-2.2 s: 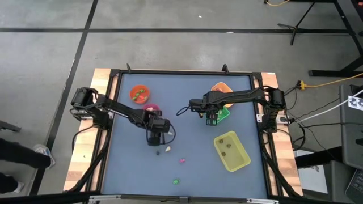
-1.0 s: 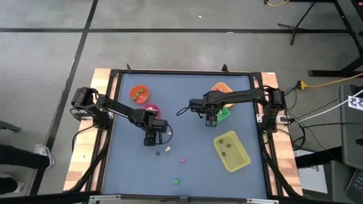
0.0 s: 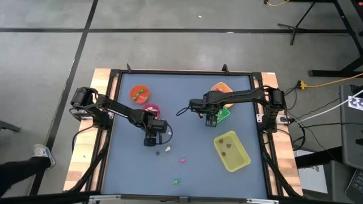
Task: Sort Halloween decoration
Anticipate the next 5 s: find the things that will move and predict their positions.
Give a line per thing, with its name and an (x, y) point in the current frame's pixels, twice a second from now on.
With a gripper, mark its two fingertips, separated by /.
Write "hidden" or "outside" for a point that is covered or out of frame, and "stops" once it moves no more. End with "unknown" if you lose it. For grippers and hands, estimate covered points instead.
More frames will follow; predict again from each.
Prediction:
small dark brown decoration: hidden hidden hidden hidden hidden (208, 142) (215, 143) (222, 144) (223, 143) stops
robot's left gripper: (156, 129)/(155, 132) (157, 128)/(157, 131) (161, 120)/(161, 123) (161, 114)/(161, 117) (177, 122)/(177, 125) (204, 136)/(204, 139) (216, 142)/(215, 145) (221, 142)/(221, 145) (221, 139)/(221, 145) (220, 137)/(221, 142) (195, 135)/(194, 141)
robot's right gripper: (212, 115)/(213, 108) (212, 115)/(213, 108) (212, 115)/(213, 108) (213, 115)/(214, 108) (219, 113)/(220, 106) (221, 108)/(223, 100) (220, 105)/(222, 97) stops

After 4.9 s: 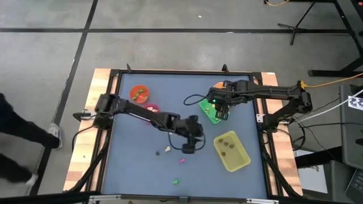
small white ghost decoration: (170, 133) hidden hidden hidden hidden hidden hidden (212, 115) (214, 113) hidden hidden
robot's left gripper: (203, 136)/(203, 141) (173, 132)/(172, 137) (172, 133)/(171, 137) (170, 132)/(170, 137) (170, 133)/(170, 135) (174, 132)/(174, 134) (196, 124)/(196, 126) (214, 114)/(214, 115) (214, 112)/(214, 114) (213, 110)/(214, 115) (212, 121)/(212, 127)

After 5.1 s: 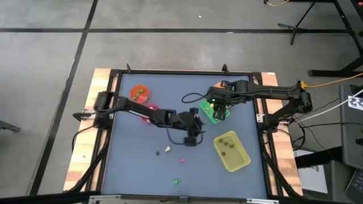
robot's left gripper: (207, 125)/(206, 131) (180, 145)/(178, 151) (163, 156)/(160, 162) (161, 157)/(158, 164) (161, 157)/(158, 164) stops
robot's right gripper: (215, 105)/(218, 98) (203, 117)/(204, 109) (188, 149)/(187, 140) (180, 166)/(179, 158) (182, 165)/(180, 158) (182, 165)/(180, 157) (182, 163)/(181, 160) (184, 160)/(184, 158) (198, 133)/(198, 131) (217, 97)/(217, 95) (224, 94)/(225, 92)

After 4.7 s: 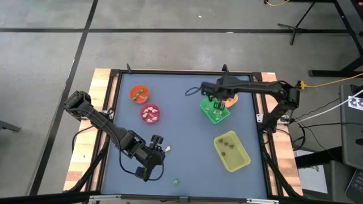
robot's left gripper: (162, 157)/(160, 164) (166, 160)/(164, 167) (172, 171)/(169, 178) (175, 177)/(173, 184) (177, 183)/(175, 189) (178, 180)/(176, 186) (177, 179)/(175, 185) (176, 180)/(175, 184) (176, 181)/(175, 182) (176, 181)/(175, 182) (178, 180)/(176, 185)

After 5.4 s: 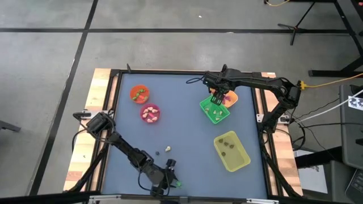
small green decoration: (179, 184) (179, 184) (179, 184) (178, 184) (178, 184) (177, 180) (176, 160) (175, 140) hidden hidden hidden
robot's left gripper: (178, 182)/(176, 187) (179, 183)/(176, 189) (181, 185)/(178, 190) (180, 185)/(177, 189) (179, 185)/(177, 188) (177, 186)/(176, 188) (177, 176)/(176, 178) (178, 140)/(177, 142) (156, 100)/(157, 102) (143, 89)/(143, 91) (138, 90)/(139, 93)
robot's right gripper: (219, 93)/(223, 87) (218, 93)/(221, 87) (216, 92)/(220, 86) (215, 95)/(218, 90) (215, 95)/(218, 90) (215, 95)/(218, 90) (214, 95)/(218, 90) (214, 95)/(218, 89) (208, 92)/(212, 87) (191, 97)/(193, 92) (177, 113)/(179, 106)

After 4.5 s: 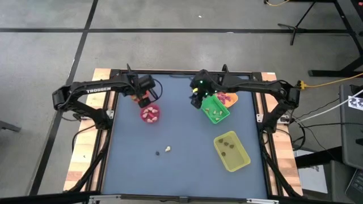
robot's right gripper: (191, 97)/(193, 92) (177, 113)/(179, 106) (169, 132)/(170, 125) (168, 148)/(166, 141) (169, 153)/(167, 146) (167, 152)/(165, 145) stops

